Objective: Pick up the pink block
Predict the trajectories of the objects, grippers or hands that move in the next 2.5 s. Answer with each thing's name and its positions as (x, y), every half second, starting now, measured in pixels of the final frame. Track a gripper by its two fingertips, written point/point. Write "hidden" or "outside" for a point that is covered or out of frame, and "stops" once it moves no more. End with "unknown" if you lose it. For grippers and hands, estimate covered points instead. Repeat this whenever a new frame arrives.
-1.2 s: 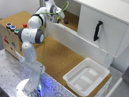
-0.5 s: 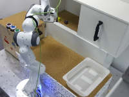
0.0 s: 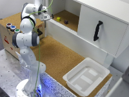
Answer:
gripper: (44, 19)/(37, 21) (37, 19)/(30, 22) (32, 20)/(26, 22) (31, 20)/(25, 23) (30, 20)/(24, 23) (29, 21)/(23, 24)

